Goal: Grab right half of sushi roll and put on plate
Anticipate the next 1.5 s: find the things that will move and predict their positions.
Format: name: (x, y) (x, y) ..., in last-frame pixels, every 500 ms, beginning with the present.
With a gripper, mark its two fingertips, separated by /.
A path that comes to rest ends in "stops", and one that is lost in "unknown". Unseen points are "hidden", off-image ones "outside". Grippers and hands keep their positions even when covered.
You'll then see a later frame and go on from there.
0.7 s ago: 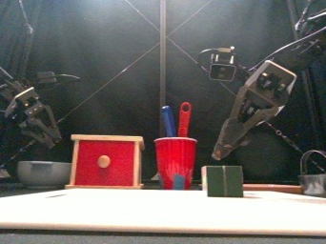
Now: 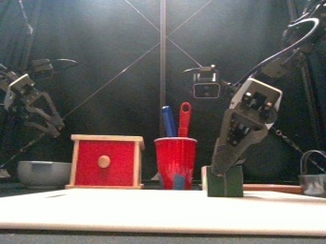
green toy sushi roll: (223, 181) (225, 171) (239, 147) (247, 163)
right gripper: (218, 175)/(220, 171) (221, 168)/(223, 165) (236, 144)/(239, 144) (242, 160)/(247, 160)

